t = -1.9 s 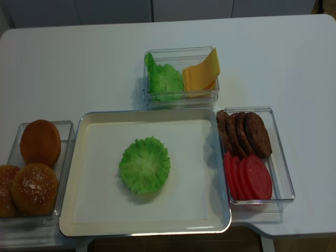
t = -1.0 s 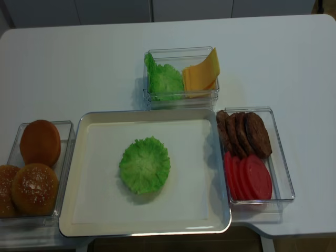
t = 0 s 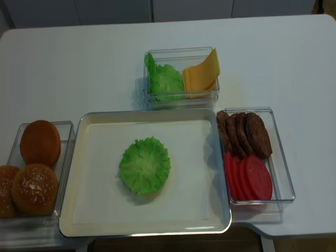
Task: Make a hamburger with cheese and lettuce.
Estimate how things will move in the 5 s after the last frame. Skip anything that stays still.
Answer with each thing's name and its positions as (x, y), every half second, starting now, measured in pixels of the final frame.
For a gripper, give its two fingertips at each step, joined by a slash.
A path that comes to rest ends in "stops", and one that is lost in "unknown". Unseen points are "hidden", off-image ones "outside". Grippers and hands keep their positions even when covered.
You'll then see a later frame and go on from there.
black robot gripper: outside outside (308, 169)/(309, 156) (270, 161)/(272, 147) (232, 152)/(234, 138) (225, 164)/(240, 158) (226, 167)/(242, 162) (225, 169)/(241, 165) (225, 171)/(240, 166) (228, 169)/(238, 166) (231, 167)/(236, 166)

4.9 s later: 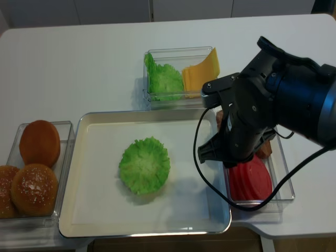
red tomato slice: (235, 176) (236, 173) (235, 157) (233, 141) (219, 133) (185, 135) (162, 137) (156, 140) (155, 141) (155, 142) (152, 144)
black robot gripper: (230, 168)/(236, 166) (232, 163)/(238, 162) (233, 146)/(239, 144) (232, 128)/(239, 126) (217, 120)/(223, 118) (179, 128)/(185, 125) (154, 134)/(160, 130) (148, 138)/(154, 134) (147, 140)/(153, 136) (147, 141)/(153, 137) (145, 144)/(150, 140)

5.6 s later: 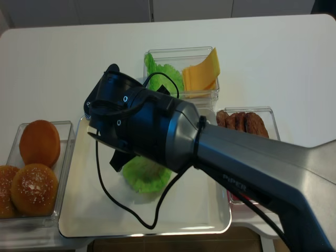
red tomato slice: (148, 147) (148, 147) (147, 148) (147, 151) (147, 152) (148, 153) (149, 155) (150, 157) (151, 159) (149, 163) (148, 167)
black robot gripper: (142, 148)/(148, 143) (141, 148)/(147, 144) (141, 148)/(147, 144) (141, 152)/(146, 148) (139, 159)/(152, 146) (135, 166)/(158, 141) (134, 169)/(160, 140) (133, 172)/(162, 139) (131, 175)/(165, 138) (128, 179)/(160, 142) (125, 183)/(155, 147)

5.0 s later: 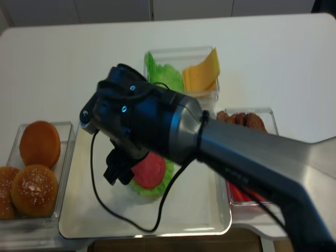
black robot gripper: (125, 183)/(155, 147) (173, 126)/(201, 107) (220, 98)/(249, 91) (265, 123)/(293, 121) (307, 161)/(327, 162) (334, 215)/(335, 216) outside outside outside outside outside

